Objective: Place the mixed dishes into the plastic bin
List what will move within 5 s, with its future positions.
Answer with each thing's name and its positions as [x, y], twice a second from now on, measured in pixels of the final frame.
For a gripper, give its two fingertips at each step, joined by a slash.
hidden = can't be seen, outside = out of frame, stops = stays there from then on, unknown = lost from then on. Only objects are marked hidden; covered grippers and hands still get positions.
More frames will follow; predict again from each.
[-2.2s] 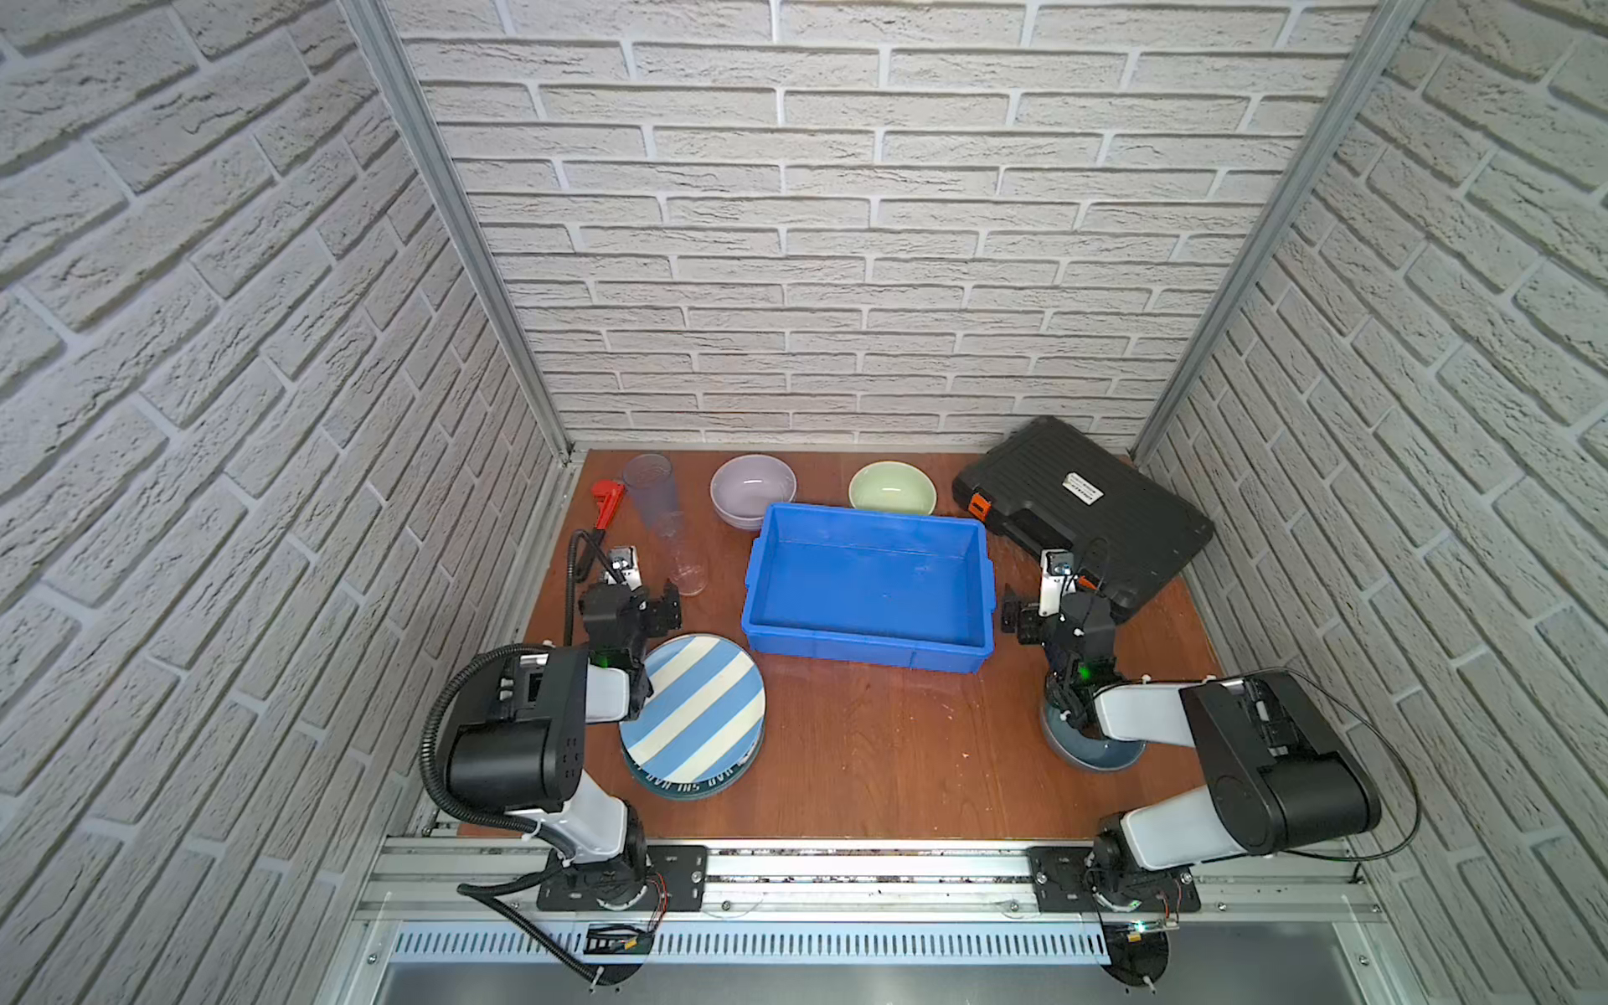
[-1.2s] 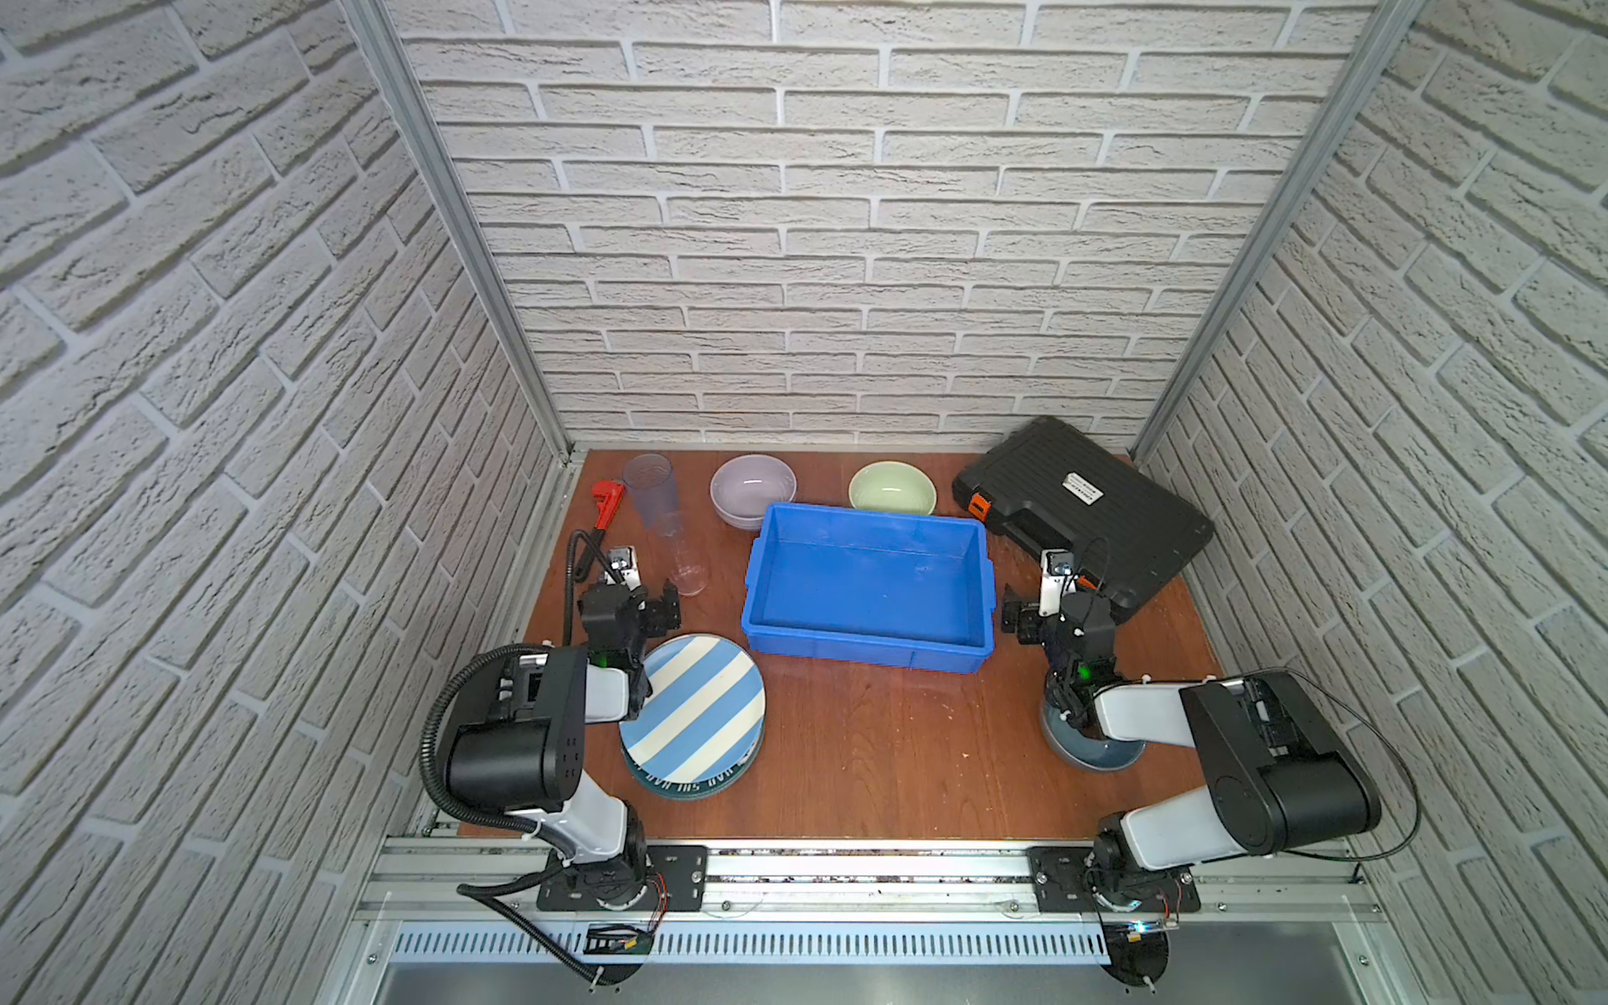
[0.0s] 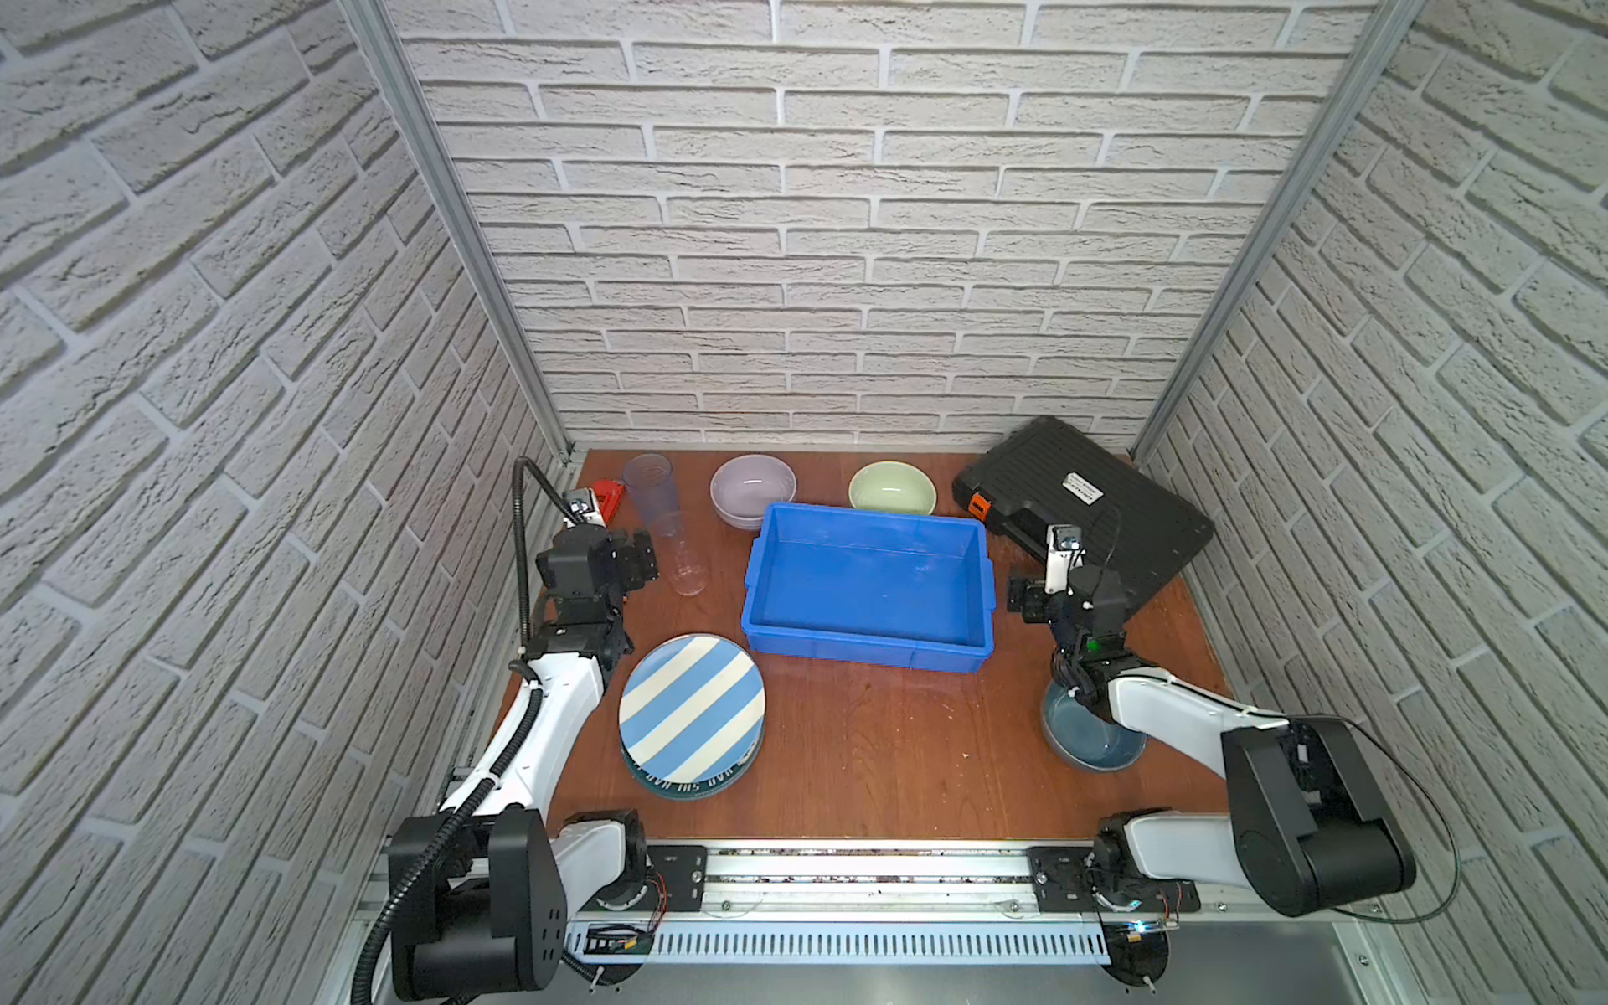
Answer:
robot's left gripper: [567, 553]/[631, 532] [564, 581]/[629, 557] [590, 641]/[651, 608] [595, 705]/[650, 659] [618, 731]/[661, 691] [650, 735]/[682, 709] [641, 749]/[676, 720] [623, 711]/[666, 680] [641, 734]/[666, 715] stops
robot's right gripper: [1014, 562]/[1073, 561] [1030, 545]/[1089, 549] [1017, 568]/[1070, 571] [1004, 592]/[1053, 594] [968, 612]/[1013, 606] [908, 657]/[940, 641] [844, 712]/[869, 695] [790, 703]/[815, 691] [766, 702]/[790, 692] stops

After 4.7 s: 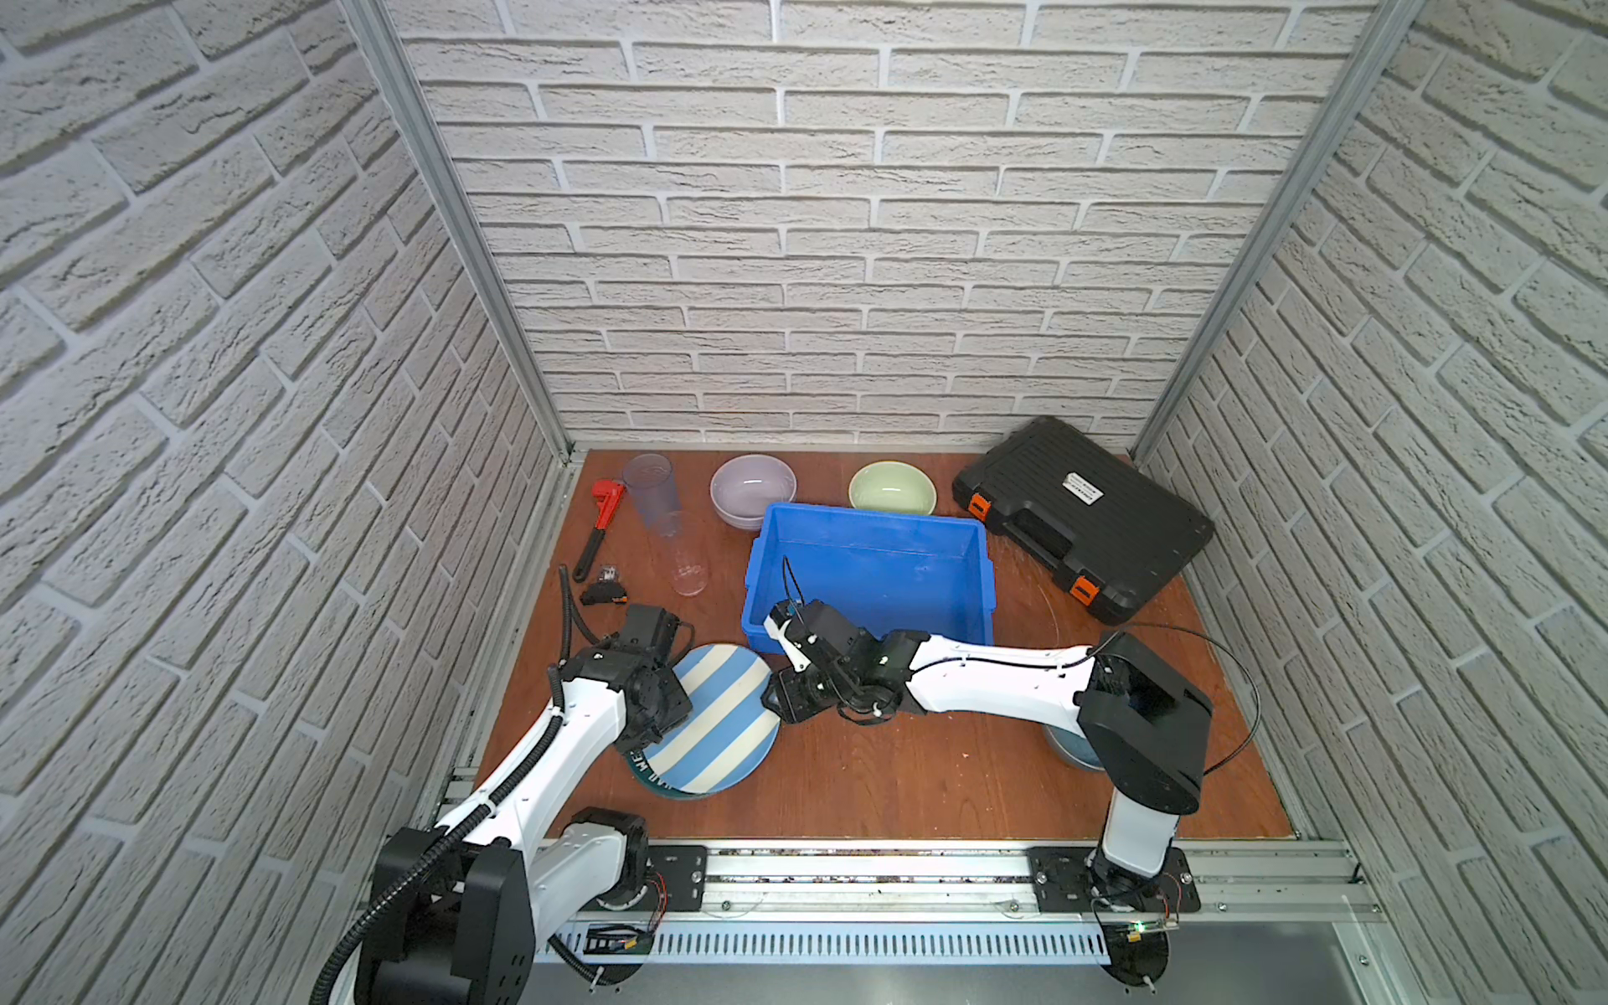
robot's left gripper: [650, 733]/[670, 717] [652, 731]/[670, 716] [652, 730]/[670, 716] [652, 730]/[670, 716] [653, 729]/[670, 716] [653, 728]/[669, 715] [656, 720]/[671, 708] [659, 711]/[673, 700] [660, 705]/[674, 693] [662, 703]/[676, 691] [648, 695]/[675, 673]
robot's right gripper: [762, 698]/[783, 690] [763, 699]/[778, 692] [763, 697]/[778, 691] [763, 696]/[778, 691] [764, 695]/[779, 690] [760, 696]/[773, 692] [755, 692]/[772, 690] [752, 689]/[769, 687] [746, 690]/[761, 689] [740, 689]/[746, 689] [746, 676]/[749, 675]

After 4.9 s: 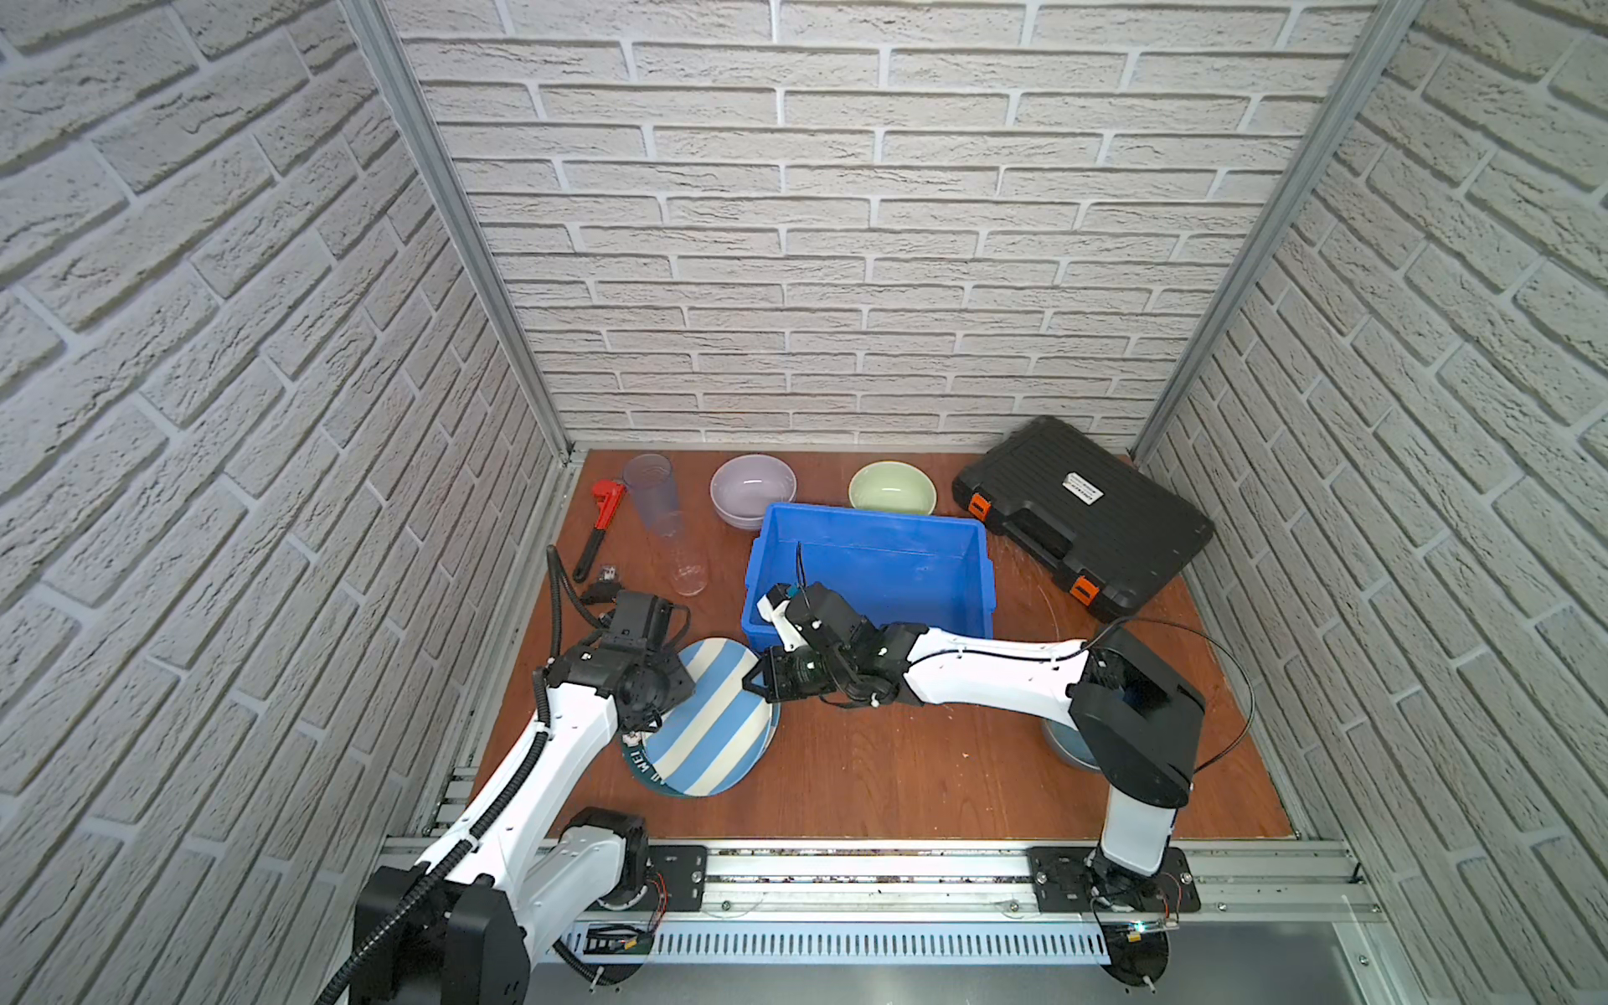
blue and white striped plate: [706, 716] [746, 693] [804, 606] [884, 560] [877, 573] [857, 580] [836, 586] [824, 591] stops
robot's left gripper: [653, 706]/[677, 686] [633, 689]/[666, 662] [653, 649]/[681, 628] [708, 590]/[730, 580] [743, 594]/[759, 590] [752, 599]/[761, 598] [752, 599]/[759, 597] [751, 598]/[757, 597] [751, 598]/[757, 597] [752, 597]/[759, 595] [742, 589]/[764, 584]
robot's right gripper: [743, 682]/[747, 681] [779, 654]/[781, 653] [843, 577]/[845, 577] [919, 542]/[922, 543] [909, 555]/[912, 556] [880, 561]/[882, 562] [857, 570]/[861, 572] [859, 590]/[873, 595] [860, 603]/[879, 607] [866, 605]/[893, 608] [873, 583]/[905, 586]

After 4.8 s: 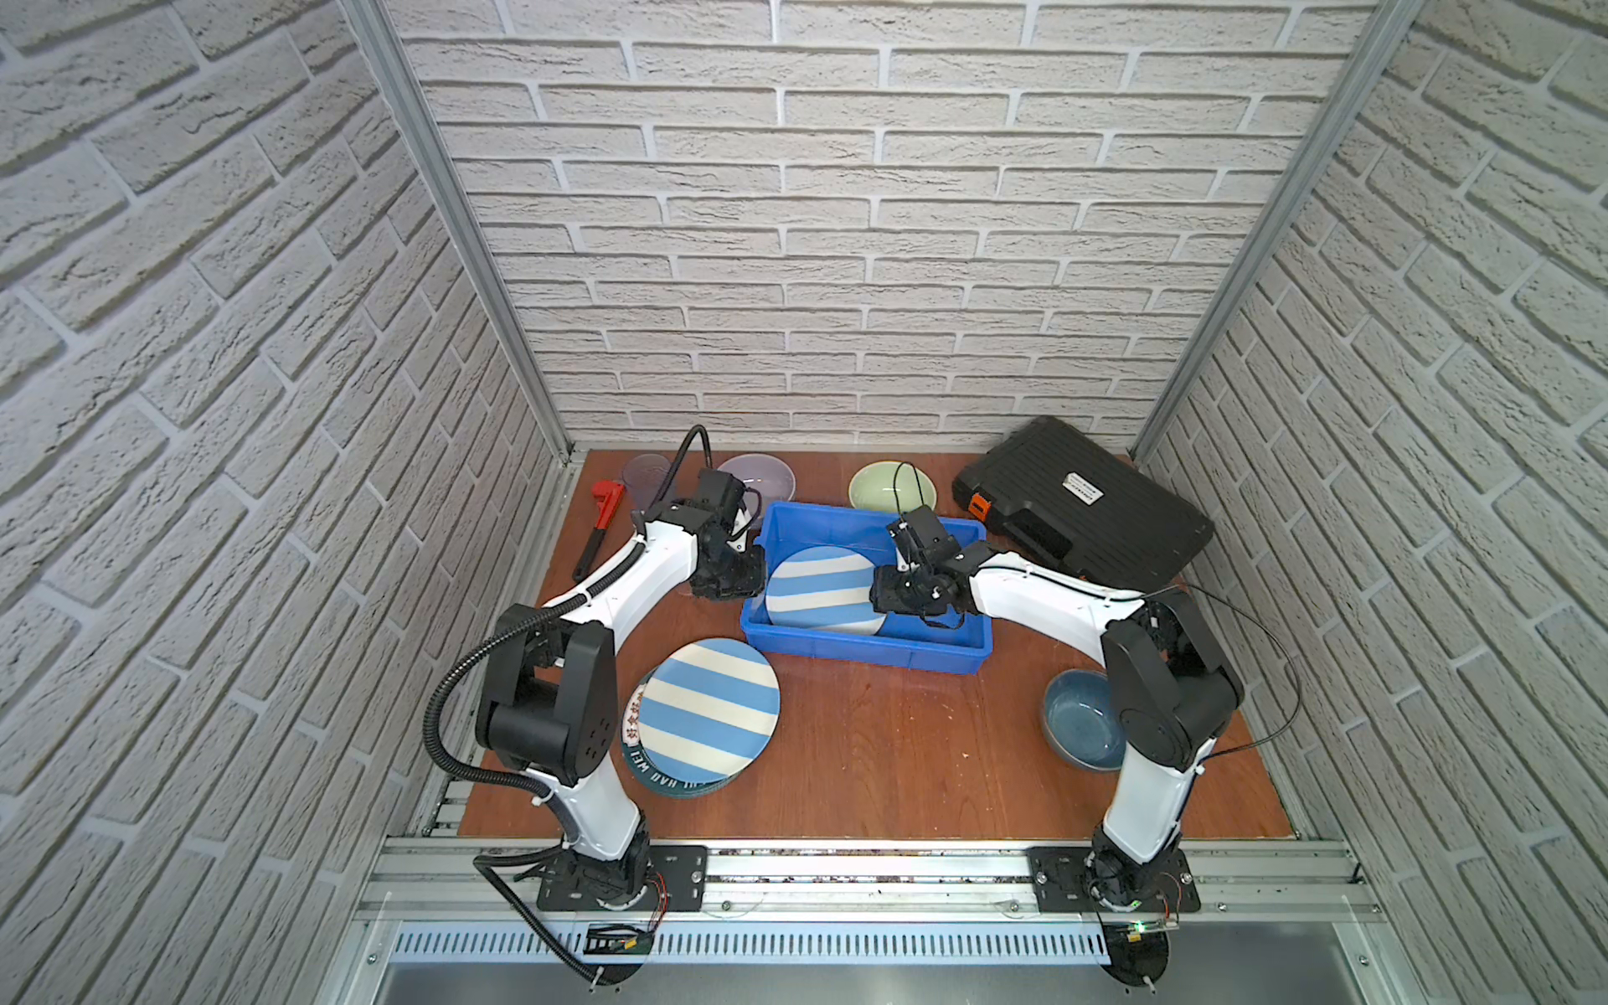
robot's left gripper: [747, 592]/[761, 589] [713, 581]/[745, 571] [636, 662]/[668, 638] [624, 706]/[657, 677] [629, 727]/[656, 699] [634, 728]/[658, 703] [636, 728]/[660, 704] [643, 726]/[665, 706] [649, 720]/[670, 701] stops
robot's right gripper: [871, 592]/[902, 595] [873, 576]/[903, 576] [826, 609]/[859, 600] [779, 656]/[810, 641] [766, 688]/[795, 673] [762, 703]/[791, 690] [750, 703]/[778, 692] [744, 703]/[771, 692] [744, 701]/[769, 691] [748, 696]/[768, 688] [745, 684]/[756, 680]

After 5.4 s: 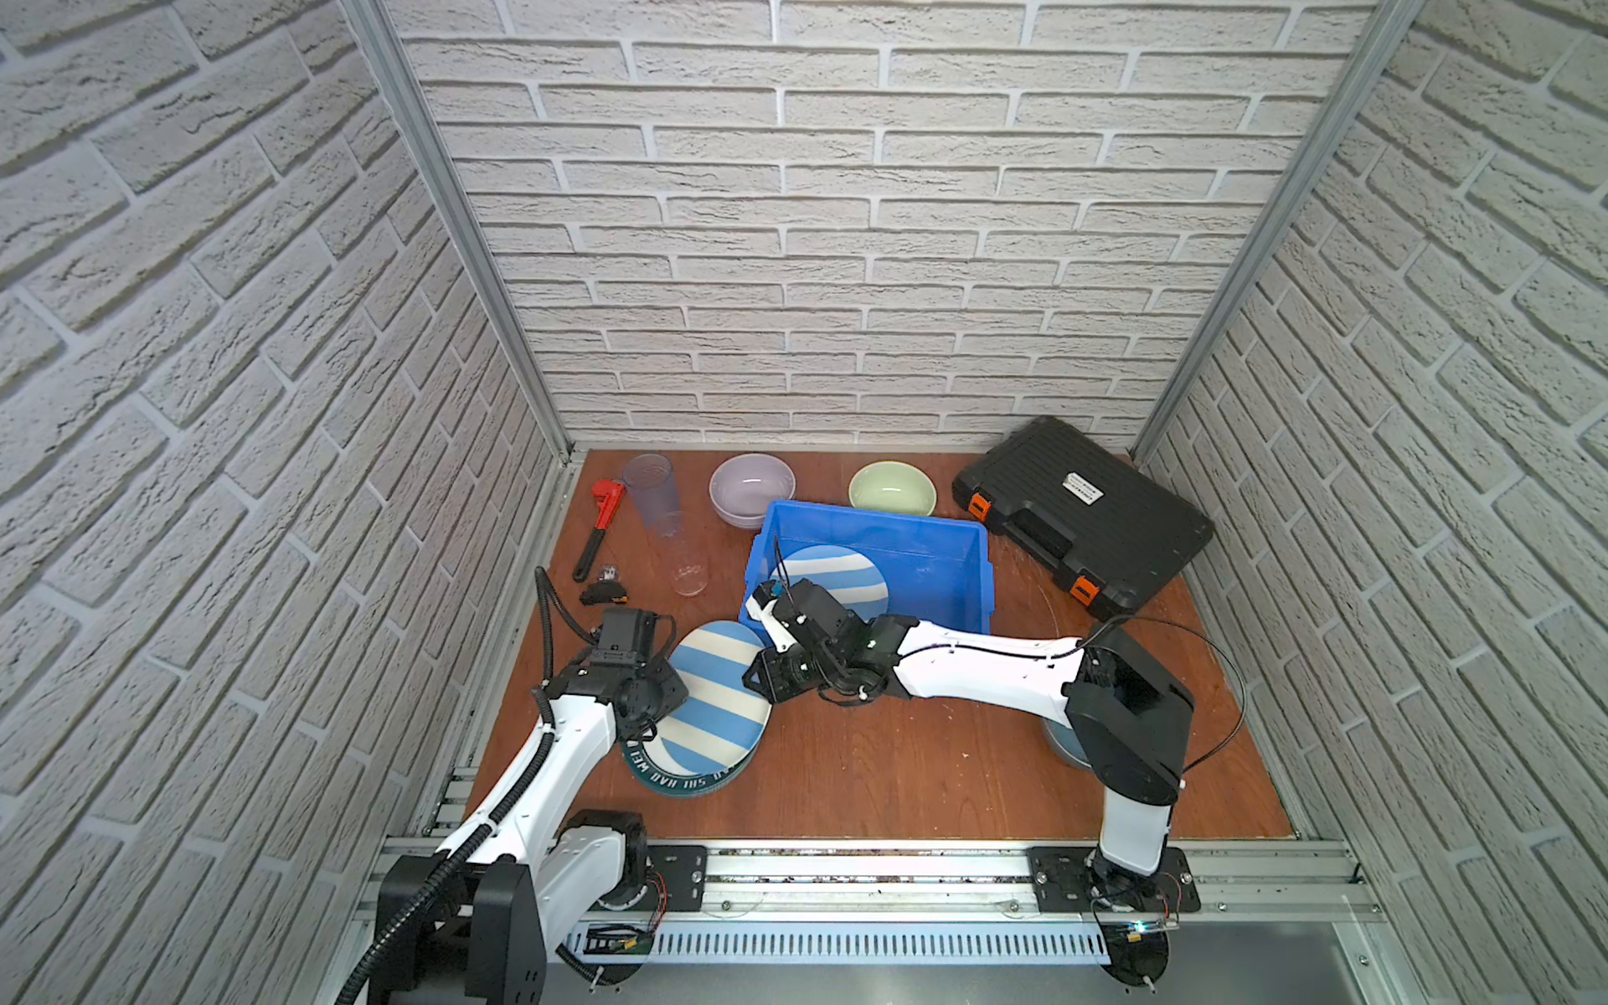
blue and white striped plate: [708, 698] [720, 689] [738, 668] [790, 606] [858, 567] [875, 564] [869, 570] [852, 577] [839, 582] stops
robot's left gripper: [656, 711]/[674, 695] [653, 705]/[676, 686] [650, 667]/[675, 649] [663, 649]/[686, 634] [706, 601]/[727, 592] [739, 589]/[757, 583] stops
robot's right gripper: [743, 679]/[752, 676] [746, 666]/[748, 665] [761, 649]/[764, 648] [825, 592]/[828, 591] [903, 551]/[905, 551] [919, 541]/[922, 541] [899, 558]/[902, 559] [879, 568]/[882, 569] [869, 574]/[877, 576] [870, 589]/[883, 593] [868, 592]/[884, 596]

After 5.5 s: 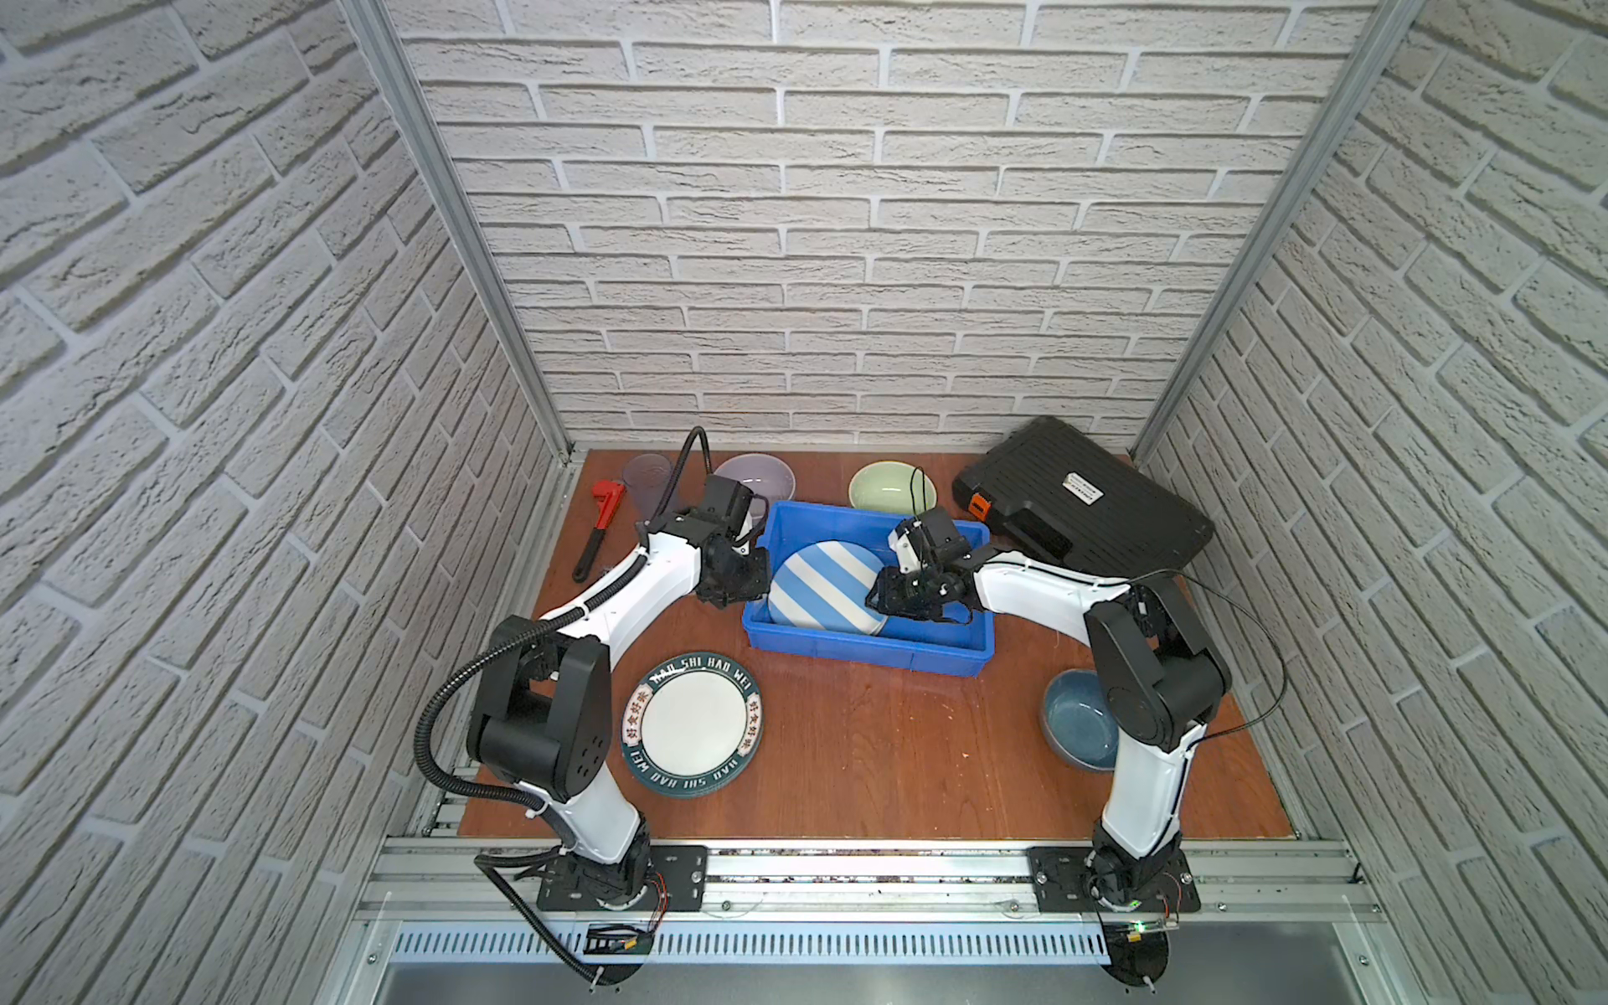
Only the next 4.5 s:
white plate with green lettered rim: [691, 724] [691, 724] [691, 724] [691, 724] [691, 724] [691, 724] [702, 719] [712, 714] [731, 722] [749, 739]
robot's left gripper: [751, 591]/[763, 589] [751, 591]/[763, 589] [747, 589]/[759, 586] [724, 597]/[742, 593] [614, 683]/[651, 660] [607, 725]/[646, 692] [626, 726]/[656, 698] [640, 725]/[663, 704] [657, 743]/[680, 724] [705, 749]/[730, 735]
robot's right gripper: [865, 599]/[885, 602] [862, 598]/[887, 601] [861, 599]/[890, 599] [863, 600]/[892, 598] [850, 581]/[875, 576] [776, 696]/[804, 678] [747, 722]/[777, 705] [746, 706]/[769, 697] [771, 721]/[791, 712] [825, 749]/[843, 739]

